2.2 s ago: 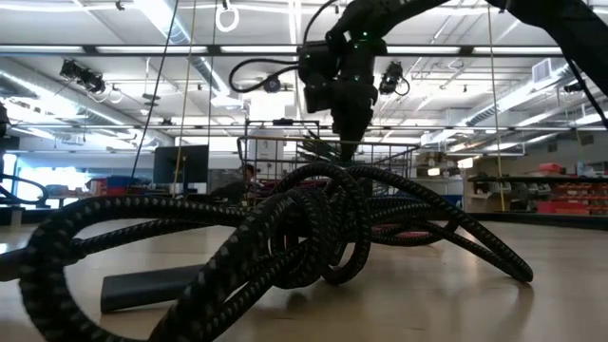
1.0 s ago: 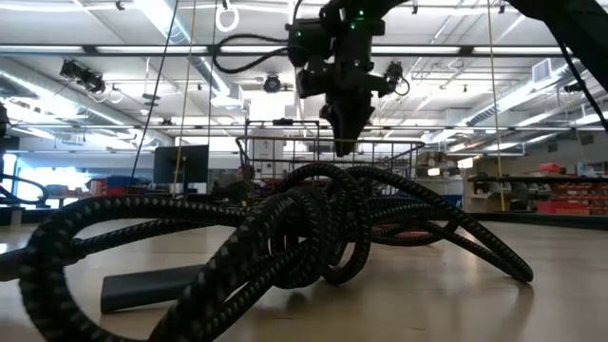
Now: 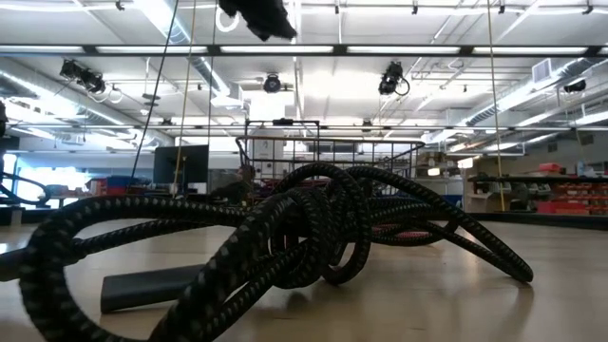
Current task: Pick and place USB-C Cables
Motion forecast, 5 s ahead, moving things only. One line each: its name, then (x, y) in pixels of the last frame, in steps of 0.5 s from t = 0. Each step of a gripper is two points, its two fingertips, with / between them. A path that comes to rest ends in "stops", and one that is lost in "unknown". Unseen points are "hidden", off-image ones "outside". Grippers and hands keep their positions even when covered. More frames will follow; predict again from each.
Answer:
red coiled cable: (366, 233) (366, 233) (366, 233) (366, 233) (366, 233) (366, 233) (366, 233) (366, 233) (366, 233) hidden (382, 27)
robot's left gripper: (293, 35)/(283, 21) (312, 66)/(300, 69) (328, 122)/(310, 128) (372, 139)/(346, 145) (372, 198)/(345, 208) (387, 209)/(365, 222) (380, 212)/(363, 223) (371, 230)/(352, 239) (362, 241)/(352, 246) (379, 165)/(378, 165) (409, 4)/(409, 3)

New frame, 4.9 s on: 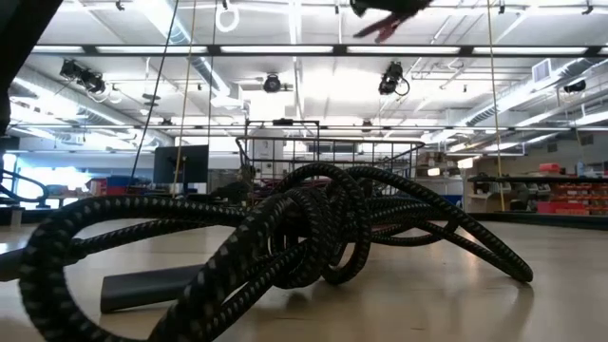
red coiled cable: (391, 19) (344, 61) (298, 120) (299, 156) (313, 159) (314, 158) (312, 161) (314, 171) (314, 177) (306, 178) (284, 180)
wire basket: (329, 181) (329, 181) (329, 181) (329, 181) (329, 181) (329, 181) (329, 181) (329, 181) (329, 181) (327, 181) (308, 179)
robot's left gripper: (415, 14)/(415, 12) (344, 62)/(345, 61) (301, 126)/(302, 126) (298, 164)/(299, 164) (319, 163)/(320, 163) (316, 164)/(316, 164) (315, 164)/(317, 163) (316, 167)/(317, 167) (320, 174)/(325, 173) (268, 158)/(275, 153) (220, 123)/(219, 113)

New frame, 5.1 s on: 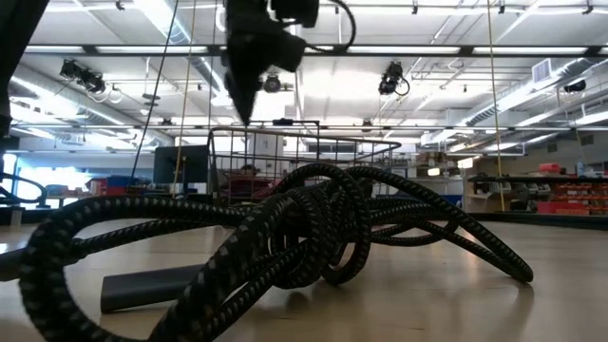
black braided cable: (266, 252) (266, 252) (266, 252) (266, 252) (266, 252) (266, 252) (266, 252) (266, 253) (268, 219) (270, 128) (272, 37)
robot's left gripper: (240, 125)/(242, 117) (303, 60)/(311, 37) (264, 16)/outside (271, 12)/outside (335, 10)/outside (321, 154)/(349, 140) (305, 168)/(354, 154) (326, 160)/(390, 134) (339, 224)/(399, 210) (416, 161)/(420, 159) outside

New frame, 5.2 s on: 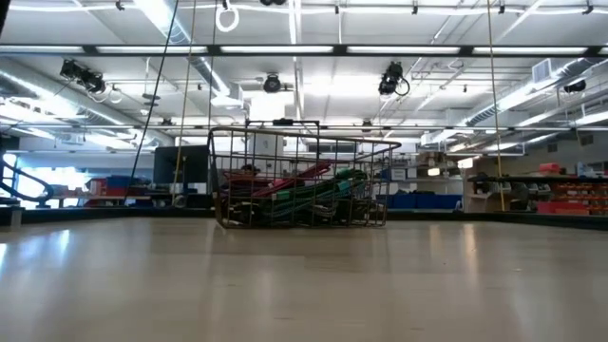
black braided cable: (273, 1) hidden hidden hidden hidden hidden (232, 3) (268, 2) (313, 2) (308, 21) (276, 52)
robot's right gripper: outside (347, 2)/(349, 10) outside outside outside outside outside/(288, 1) (300, 1)/(300, 2) outside (353, 1)/(353, 2) (305, 49)/(305, 50)

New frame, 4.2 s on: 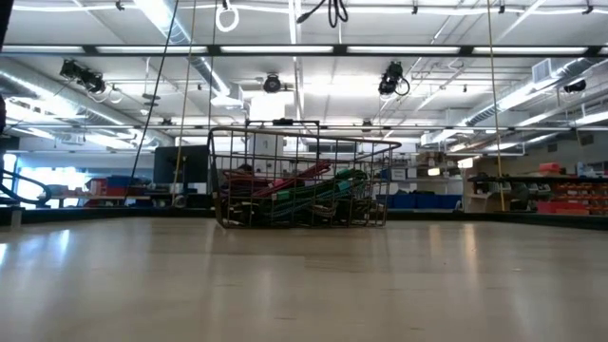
black braided cable: (328, 3) (296, 33) (273, 69) (278, 97) (272, 109) (258, 136) (264, 155) (272, 164) (276, 161) (280, 176) (280, 176)
robot's right gripper: outside (332, 25)/(332, 26) (301, 61)/(301, 62) (303, 87)/(303, 88) (295, 94)/(295, 96) (275, 126)/(275, 127) (279, 139)/(279, 141) (301, 179)/(302, 180) (299, 140)/(303, 149) (333, 125)/(337, 133) (361, 35)/(364, 45)

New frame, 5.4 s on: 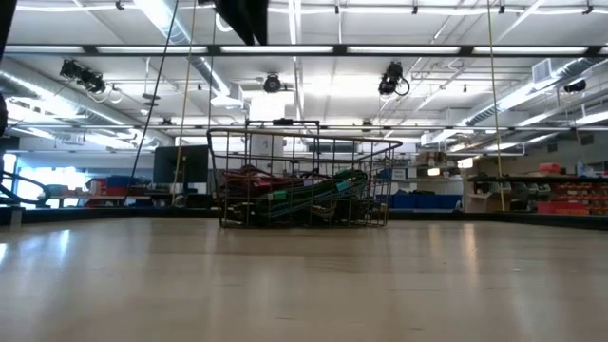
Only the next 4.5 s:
robot's left gripper: (250, 43)/(262, 42) (284, 116)/(294, 110) (279, 147)/(286, 144) (273, 186)/(279, 187) (281, 183)/(285, 184) (270, 184)/(270, 184) (306, 136)/(311, 136) (309, 136)/(320, 134) (272, 115)/(278, 118) (229, 109)/(234, 112)
robot's right gripper: outside outside outside outside outside outside outside outside (383, 23)/(383, 24) (370, 112)/(373, 117)

